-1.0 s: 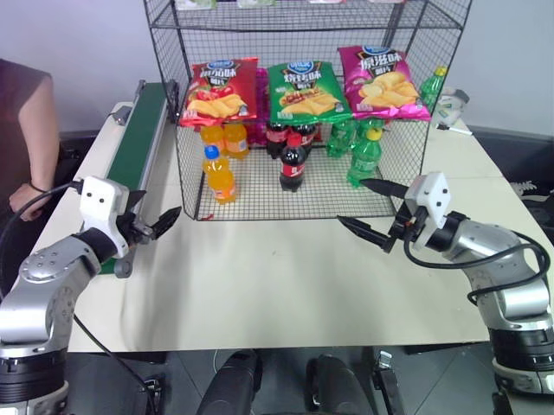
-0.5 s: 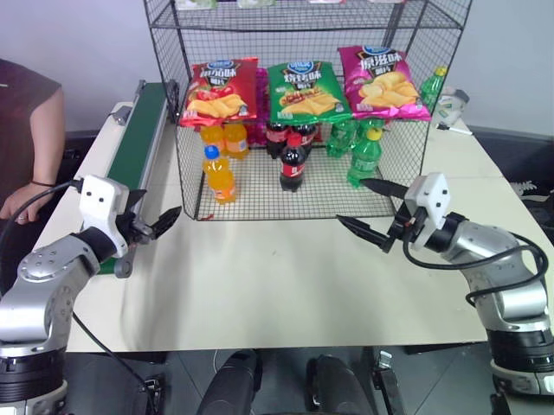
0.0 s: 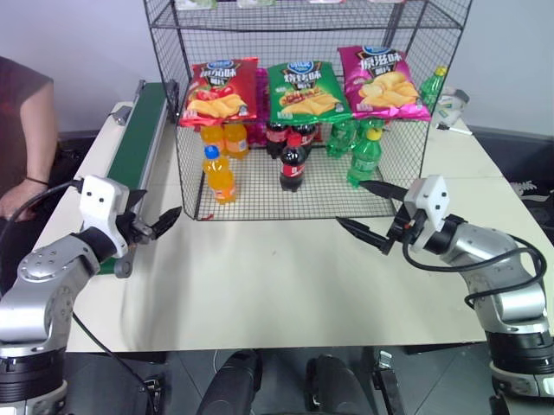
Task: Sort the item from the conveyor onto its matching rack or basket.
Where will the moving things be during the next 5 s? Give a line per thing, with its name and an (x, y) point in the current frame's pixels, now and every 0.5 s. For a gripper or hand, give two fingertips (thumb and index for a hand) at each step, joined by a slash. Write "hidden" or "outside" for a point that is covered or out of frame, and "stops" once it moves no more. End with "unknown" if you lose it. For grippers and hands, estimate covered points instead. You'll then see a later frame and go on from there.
orange soda bottle with blue cap: (220, 177) (220, 177) (220, 177) (191, 148) (158, 112) (130, 86) (123, 99) (115, 117) (106, 137) (96, 158) (83, 181)
left gripper: (146, 191)/(182, 207) (145, 191)/(181, 206) (145, 190)/(180, 205) (106, 188)/(162, 200) (59, 186)/(141, 193) (16, 179)/(119, 182) (4, 186)/(109, 184) (2, 190)/(105, 186) (2, 191)/(105, 185) (2, 192)/(104, 184) (23, 193)/(100, 184)
right gripper: (335, 218)/(357, 182) (333, 216)/(355, 181) (331, 214)/(353, 180) (328, 213)/(350, 178) (326, 213)/(348, 178) (322, 214)/(343, 179) (319, 215)/(341, 180) (317, 217)/(338, 181) (312, 220)/(333, 184) (310, 223)/(329, 187) (307, 223)/(327, 186)
human hand: (1, 213)/(10, 221) (103, 183)/(114, 192) (206, 154)/(218, 163) (173, 124)/(187, 131) (137, 86)/(152, 90) (99, 63)/(126, 59) (5, 185)/(15, 193) (16, 215)/(24, 225) (18, 215)/(27, 225) (23, 213)/(33, 224) (27, 212)/(36, 223)

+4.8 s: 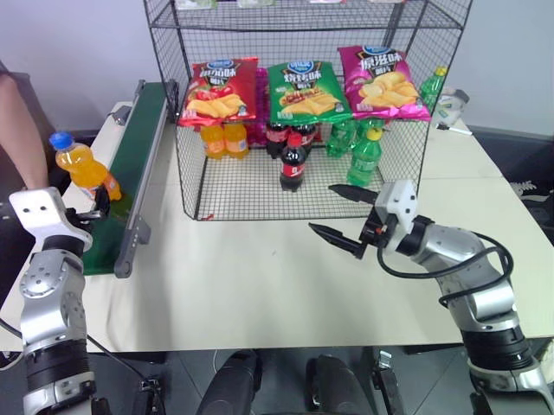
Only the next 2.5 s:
orange soda bottle with blue cap: (88, 171) (76, 195) (85, 162) (125, 161) (174, 167) (222, 173)
left gripper: (5, 195)/(102, 184) (50, 191)/(98, 183) (54, 161)/(96, 152) (99, 158)/(137, 151) (154, 163)/(188, 157) (209, 167)/(239, 163)
right gripper: (307, 223)/(327, 187) (307, 222)/(327, 186) (309, 222)/(329, 186) (317, 220)/(338, 184) (326, 217)/(349, 182) (335, 214)/(360, 180)
human hand: (25, 212)/(35, 223) (29, 212)/(38, 224) (16, 210)/(27, 222) (13, 209)/(24, 222) stops

